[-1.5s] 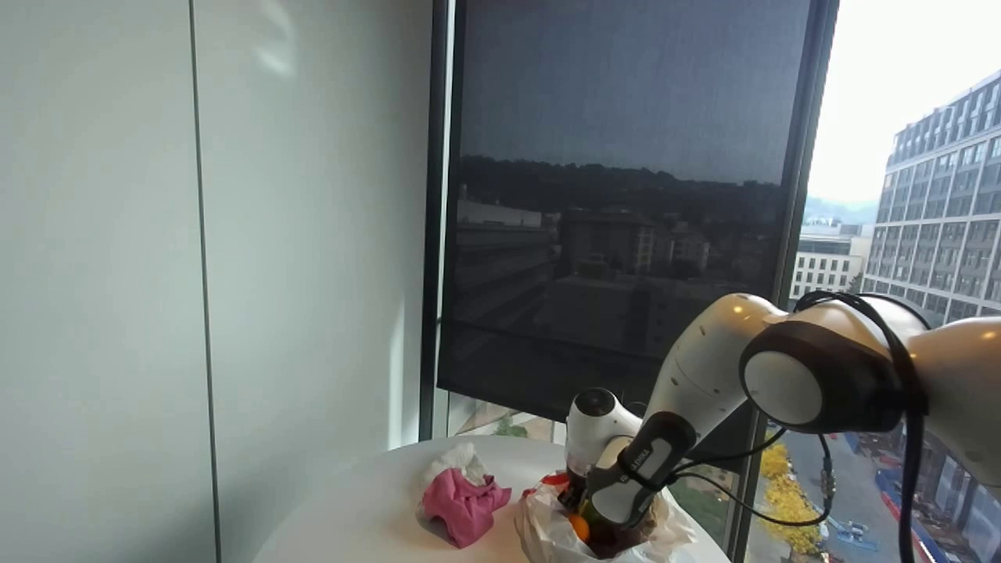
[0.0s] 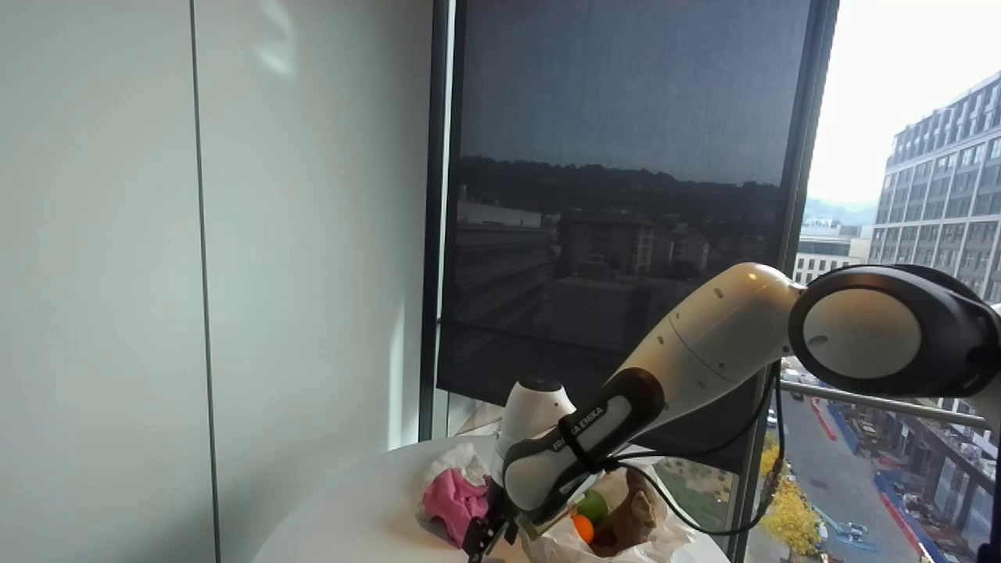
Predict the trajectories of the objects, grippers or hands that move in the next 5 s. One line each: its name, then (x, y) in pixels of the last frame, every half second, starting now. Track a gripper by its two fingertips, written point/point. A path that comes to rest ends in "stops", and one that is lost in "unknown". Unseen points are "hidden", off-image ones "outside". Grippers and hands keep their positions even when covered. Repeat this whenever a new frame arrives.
olive green fruit: hidden hidden hidden hidden hidden hidden hidden (484, 519) (547, 455) hidden hidden
gripper: (507, 541)/outside outside outside outside outside outside outside (482, 498)/(482, 533) (570, 440)/(566, 469) (605, 473)/(595, 499) (604, 461)/(581, 488)

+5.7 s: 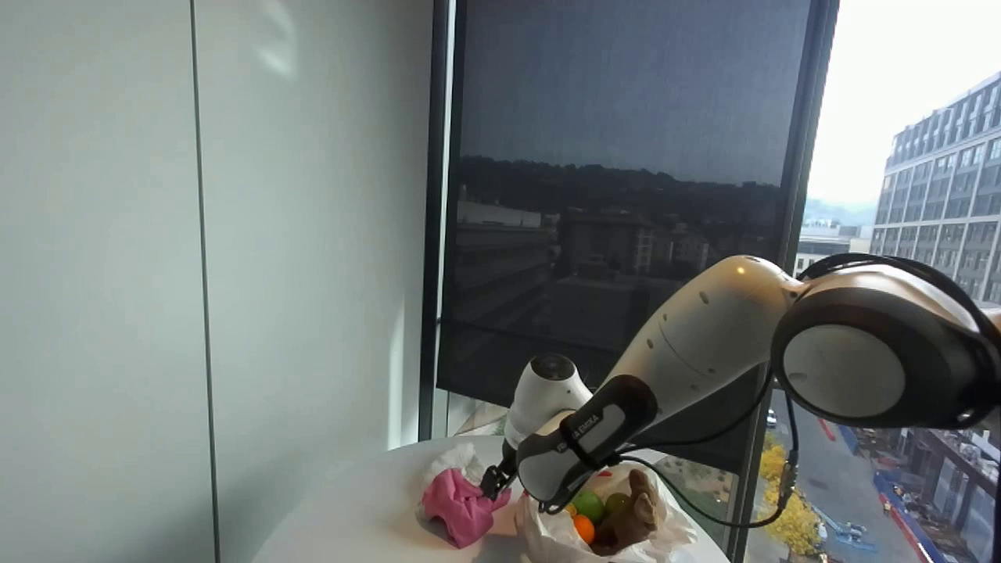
gripper: (523, 473)/(493, 496) (506, 547)/outside outside outside outside outside outside outside (528, 446)/(511, 460) (602, 462)/(585, 476) (630, 491)/(613, 504)

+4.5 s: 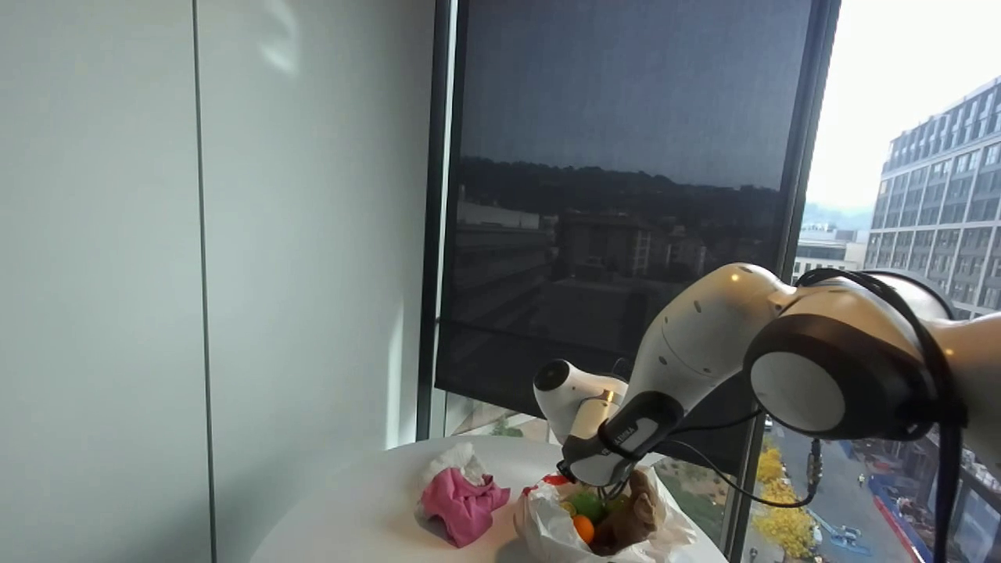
gripper: (605, 465)/(588, 479) (630, 492)/(613, 505) (625, 494)/(598, 511) (594, 457)/(560, 473) (580, 493)/(542, 497) (584, 512)/(546, 514) (574, 524)/(536, 528) (572, 528)/(538, 534) (558, 533)/(543, 536) (551, 530)/(551, 530) (531, 494)/(531, 494)

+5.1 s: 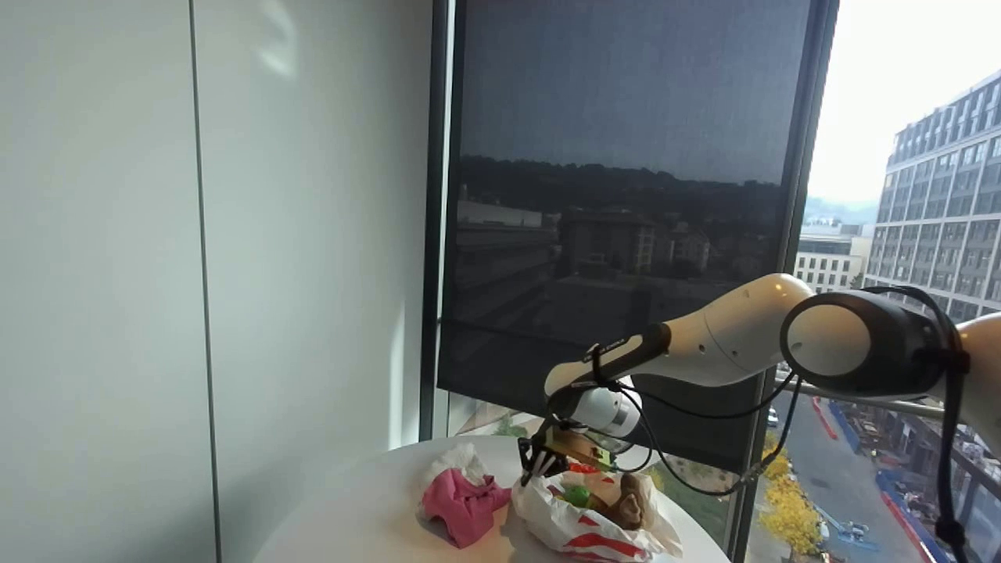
gripper: (526, 485)/(525, 484) (520, 487)/(519, 487) (518, 457)/(517, 457) (561, 481)/(539, 484) (571, 465)/(535, 479) (552, 460)/(515, 476) (541, 495)/(506, 515) (561, 551)/outside outside outside outside

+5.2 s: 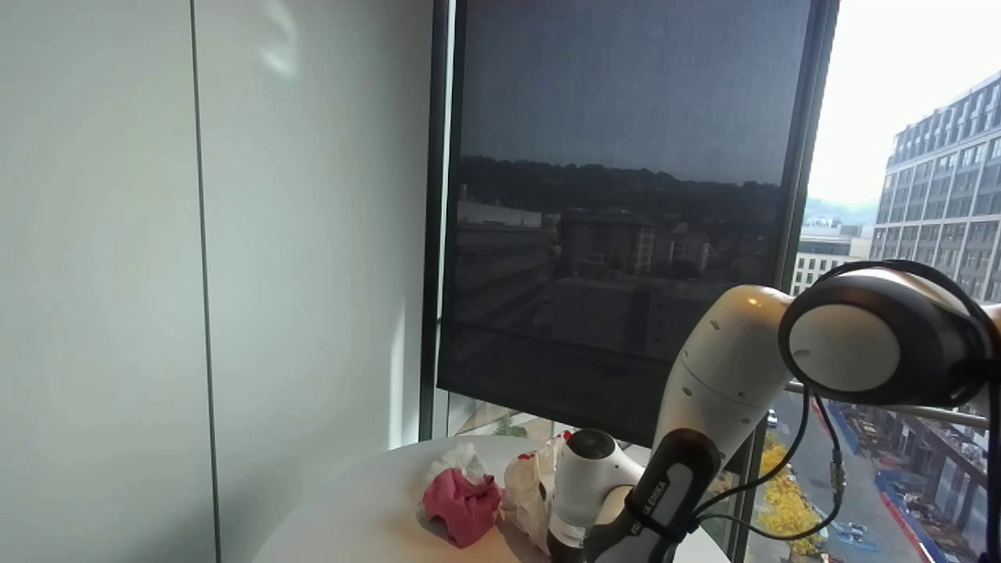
red plush radish with green leaves: hidden (507, 531) (540, 413) (561, 428) (583, 444) (598, 459) (585, 472) (572, 485) (565, 493) stops
gripper: outside (526, 528)/(522, 534) (558, 415)/(552, 419) (601, 411)/(596, 416) (621, 420)/(618, 427) (629, 446)/(627, 454) (608, 461)/(606, 469) (584, 484)/(581, 490) (571, 486)/(565, 492) (572, 466)/(551, 482) (561, 428)/(530, 445)

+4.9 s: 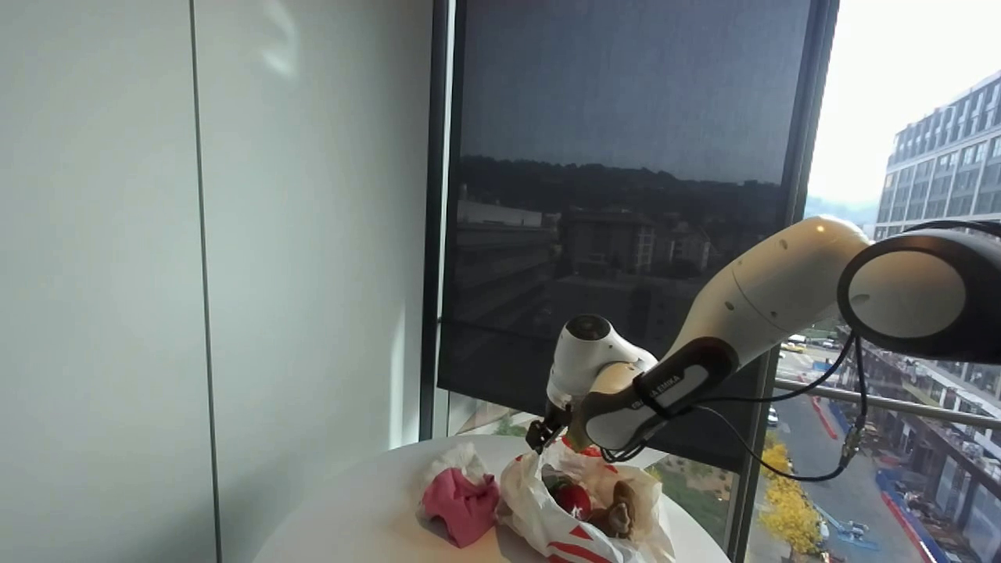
pink cloth: (465, 505) (465, 505) (465, 505) (465, 505) (465, 505) (462, 506) (461, 502) (461, 484) (460, 453) (464, 411) (507, 386)
gripper: (570, 432)/(539, 450) (534, 441)/(501, 458) (505, 479)/(477, 503) (473, 462)/(448, 489) (478, 480)/(455, 509) (476, 498)/(454, 526) (474, 502)/(461, 517) (469, 504)/(466, 506) (469, 463)/(466, 465) (466, 414)/(463, 415) (505, 373)/(501, 373)

